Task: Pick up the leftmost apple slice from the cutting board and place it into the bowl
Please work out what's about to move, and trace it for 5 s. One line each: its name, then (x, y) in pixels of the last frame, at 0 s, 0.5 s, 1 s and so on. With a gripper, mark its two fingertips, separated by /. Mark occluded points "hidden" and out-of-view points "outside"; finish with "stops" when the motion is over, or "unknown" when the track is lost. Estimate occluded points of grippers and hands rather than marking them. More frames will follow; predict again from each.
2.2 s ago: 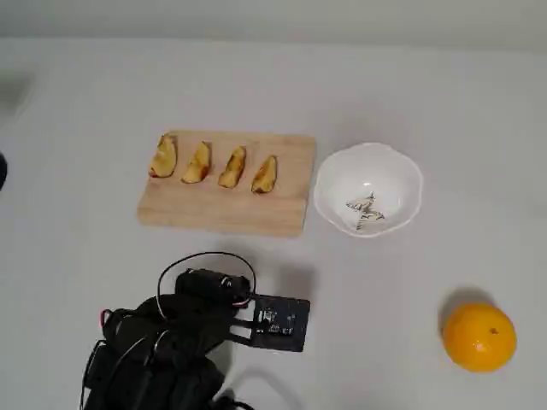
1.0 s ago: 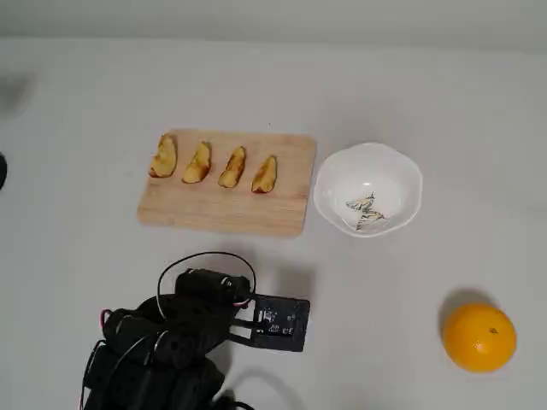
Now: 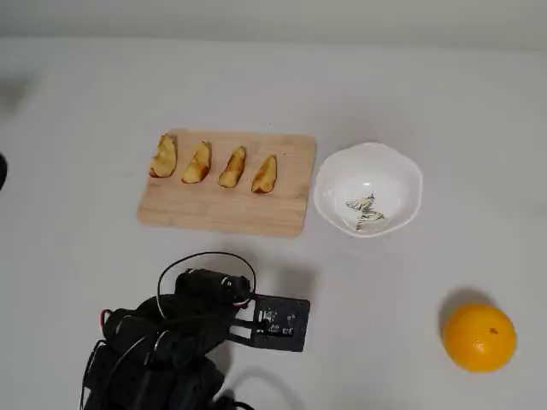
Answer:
apple slice: (164, 157) (164, 157) (164, 157) (164, 157) (164, 157) (164, 157) (169, 159) (161, 147) (187, 116) (297, 124) (375, 188)
black robot gripper: (229, 289)/(229, 280) (229, 289)/(229, 280) (225, 295)/(221, 287) (179, 233)/(173, 225) (163, 166)/(157, 156) (165, 159)/(156, 145) (172, 170)/(162, 154) (162, 161)/(153, 144) (186, 129)/(178, 113) (290, 134)/(288, 119) (368, 194)/(372, 174)

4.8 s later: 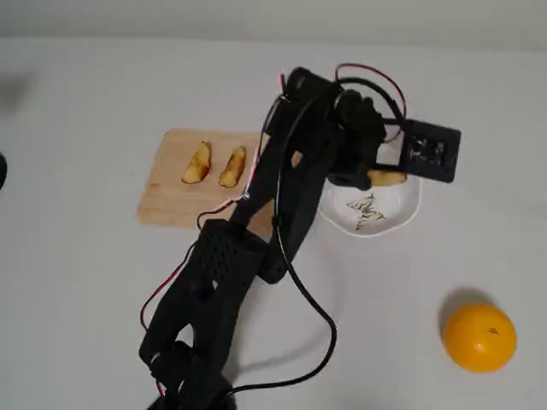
apple slice: (378, 178) (376, 193) stops
black robot gripper: (368, 186)/(370, 171) (355, 187)/(360, 165) (267, 178)/(270, 160) (171, 203)/(171, 190) (189, 238)/(188, 226) (207, 272)/(206, 263) (214, 286)/(213, 278) stops

